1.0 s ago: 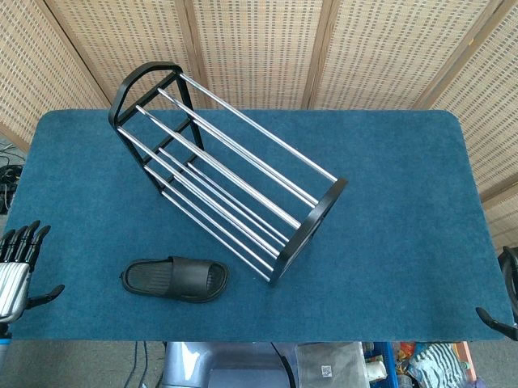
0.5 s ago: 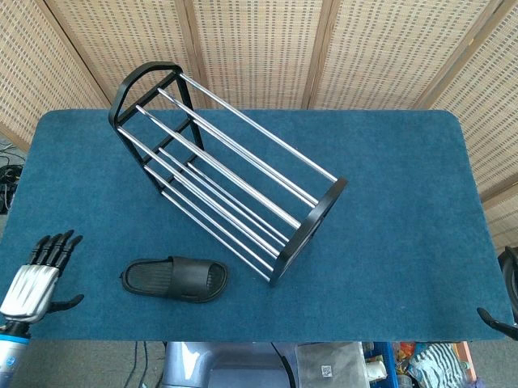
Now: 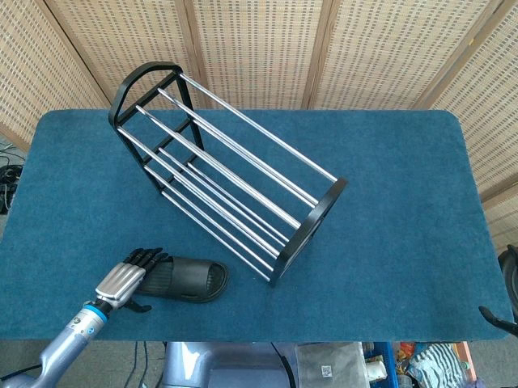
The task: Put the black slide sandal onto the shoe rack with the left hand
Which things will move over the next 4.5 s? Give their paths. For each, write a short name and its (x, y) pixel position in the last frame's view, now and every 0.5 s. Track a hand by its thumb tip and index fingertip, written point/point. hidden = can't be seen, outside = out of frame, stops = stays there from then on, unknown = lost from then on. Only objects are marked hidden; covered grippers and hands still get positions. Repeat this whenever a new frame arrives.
black slide sandal: (175, 279) (175, 279) (166, 273) (149, 260) (152, 227) (180, 208) (190, 197) (201, 188) stops
left robot hand: (151, 307)/(168, 255) (161, 302)/(175, 250) (150, 295)/(162, 254) (135, 285)/(142, 240) (143, 255)/(139, 210) (171, 237)/(164, 196) (181, 226)/(170, 187) (192, 217)/(180, 180) (195, 215)/(181, 179) (197, 217)/(185, 183)

